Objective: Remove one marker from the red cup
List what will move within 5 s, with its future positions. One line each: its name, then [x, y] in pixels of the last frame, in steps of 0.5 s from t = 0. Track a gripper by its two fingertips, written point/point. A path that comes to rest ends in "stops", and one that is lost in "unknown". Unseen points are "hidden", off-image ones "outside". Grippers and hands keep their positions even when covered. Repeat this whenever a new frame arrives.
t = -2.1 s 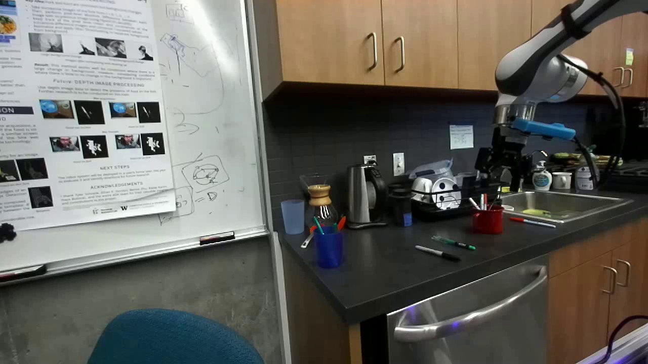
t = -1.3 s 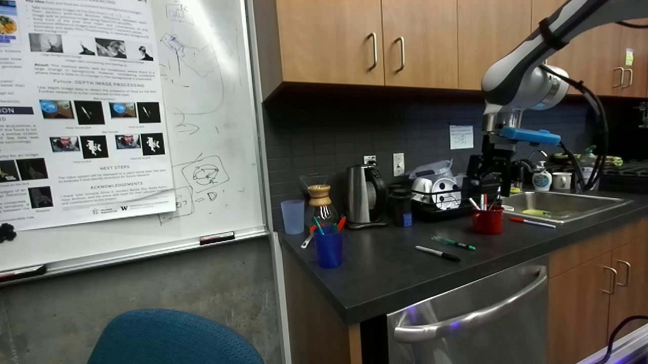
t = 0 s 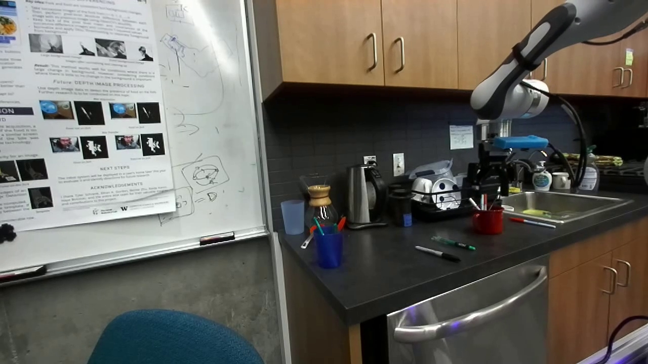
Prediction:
gripper: [503, 196]/[479, 198] [502, 197]/[478, 199] [496, 200]/[472, 202] [491, 201]/[468, 203] [486, 204]/[467, 206] [479, 207]/[474, 207] [478, 206]/[478, 206] [477, 202]/[477, 202] [479, 196]/[473, 196] [485, 196]/[468, 198] [486, 199]/[464, 201]

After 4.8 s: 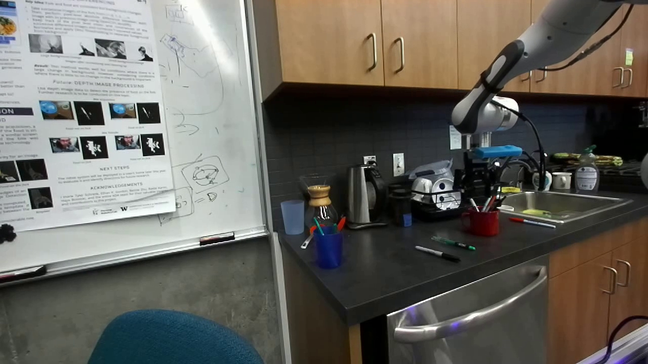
blue-capped marker: [481, 215] [481, 215] [481, 215] [481, 216] [480, 213] [479, 201] [476, 193] [470, 191] [466, 192] [466, 203] [461, 219]
gripper: [487, 197]/[465, 200] [485, 201]/[464, 203] [479, 206]/[467, 207] [474, 207]/[471, 207] [473, 205]/[470, 205] [473, 190]/[470, 190] [470, 175]/[467, 175] [461, 171]/[458, 171] [455, 177]/[453, 177] [455, 189]/[453, 188] [450, 203]/[448, 203]

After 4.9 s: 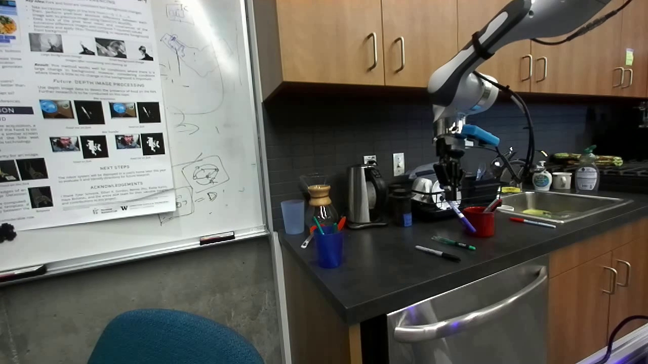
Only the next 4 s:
blue-capped marker: [462, 216] [454, 233] [454, 244] stops
gripper: [452, 201]/[450, 201] [444, 218]/[442, 218] [442, 229]/[440, 229] [440, 232]/[438, 232] [442, 226]/[432, 226] [449, 215]/[432, 215] [459, 204]/[439, 204] [469, 197]/[447, 199] [477, 190]/[454, 192]

